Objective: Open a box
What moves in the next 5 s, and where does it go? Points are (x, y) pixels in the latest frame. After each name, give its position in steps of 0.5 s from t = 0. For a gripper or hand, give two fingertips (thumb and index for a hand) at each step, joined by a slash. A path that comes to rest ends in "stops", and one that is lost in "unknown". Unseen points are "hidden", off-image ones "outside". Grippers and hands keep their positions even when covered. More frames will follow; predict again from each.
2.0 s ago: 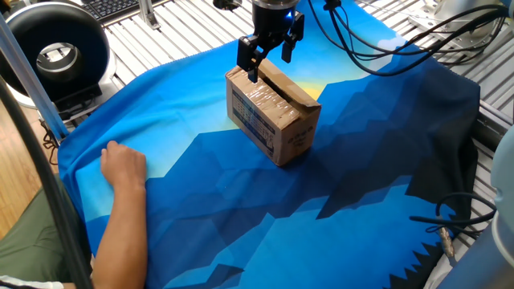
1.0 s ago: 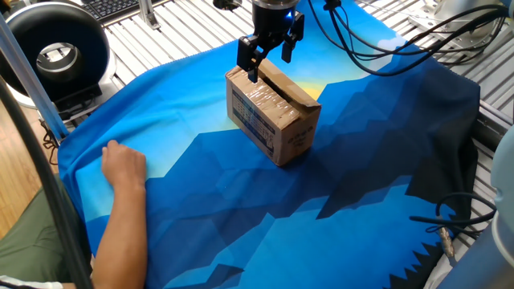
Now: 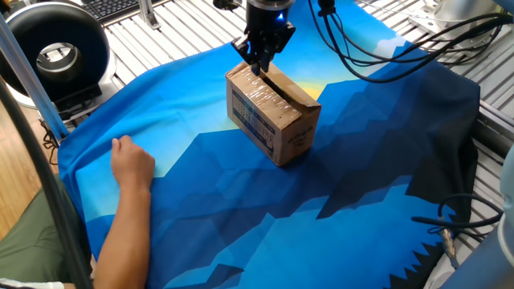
human hand: (115, 140)/(125, 137) (150, 132)/(164, 128) (284, 119)/(300, 119) (279, 123)/(289, 121) (263, 144)/(270, 146) (265, 144)/(274, 148) stops
gripper: (256, 71)/(257, 71) (256, 70)/(256, 70) (259, 71)/(260, 71) (260, 72)/(261, 72) (260, 73)/(260, 72) (255, 74)/(256, 74) (248, 76)/(249, 76) (247, 83)/(247, 83) (248, 88)/(249, 87) (256, 88)/(256, 88) (260, 90)/(260, 90)

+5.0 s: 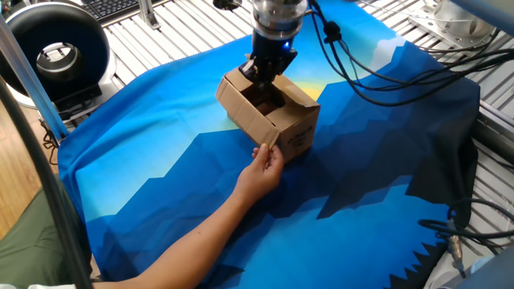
gripper: (260, 90)/(260, 90) (265, 96)/(266, 96) (269, 90)/(270, 90) (282, 77)/(282, 77) (298, 68)/(298, 68) (299, 73)/(300, 72) (292, 79)/(292, 79) (294, 76)/(294, 76) (286, 73)/(286, 72) (265, 87)/(265, 87) (263, 104)/(264, 104)

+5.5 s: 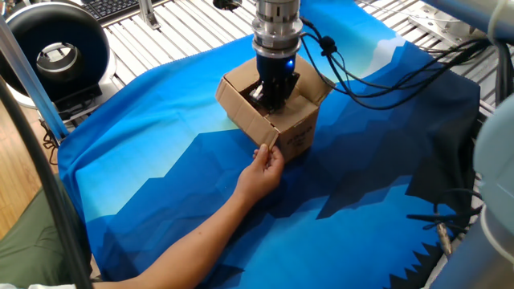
human hand: (264, 145)/(275, 146) (265, 146)/(278, 146) (266, 147)/(282, 146) (267, 148)/(286, 146) (267, 148)/(287, 146) (267, 148)/(283, 150) (268, 149)/(277, 154) (265, 147)/(274, 151) (266, 150)/(275, 153) (265, 148)/(272, 148) (265, 146)/(271, 144)
gripper: (271, 118)/(272, 118) (277, 117)/(278, 117) (282, 110)/(282, 110) (288, 112)/(289, 112) (290, 123)/(291, 122) (288, 138)/(288, 138) (286, 141)/(287, 140) (284, 133)/(285, 132) (285, 116)/(286, 116) (276, 105)/(276, 104) (262, 100)/(262, 99)

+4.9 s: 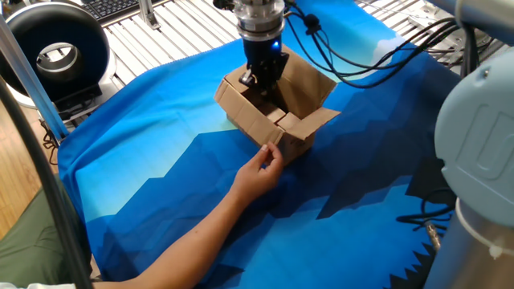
gripper: (264, 100)/(264, 100) (255, 98)/(255, 97) (247, 85)/(247, 85) (244, 77)/(245, 77) (249, 68)/(249, 67) (247, 63)/(247, 63) (244, 65)/(244, 64) (240, 64)/(240, 63) (229, 62)/(229, 62) (219, 57)/(220, 57) (212, 57)/(212, 57)

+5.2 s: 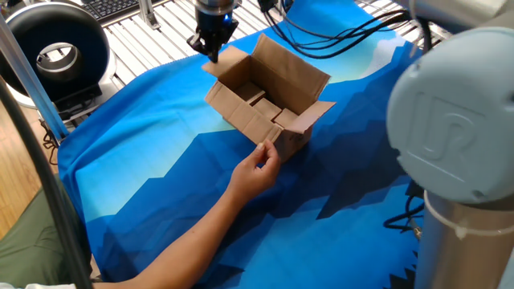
gripper: (209, 59)/(210, 59) (208, 69)/(208, 69) (213, 70)/(213, 70) (222, 60)/(222, 59) (236, 54)/(236, 54) (243, 58)/(243, 58) (240, 63)/(240, 63) (234, 71)/(235, 71) (233, 72)/(234, 72) (234, 72)/(235, 71) (238, 61)/(239, 61)

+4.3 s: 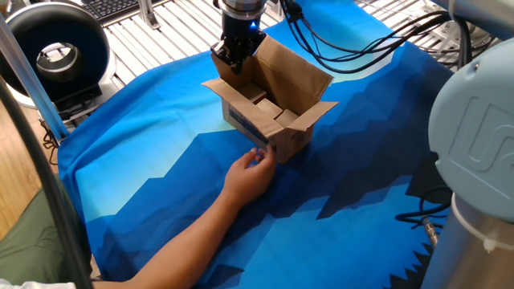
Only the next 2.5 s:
human hand: (255, 149)/(269, 147) (256, 151)/(268, 148) (254, 150)/(261, 148) (248, 146)/(255, 151) (244, 144)/(252, 151) (242, 144)/(250, 150)
gripper: (232, 72)/(233, 72) (238, 65)/(238, 65) (234, 61)/(235, 61) (229, 53)/(229, 53) (241, 26)/(242, 26) (244, 20)/(245, 19)

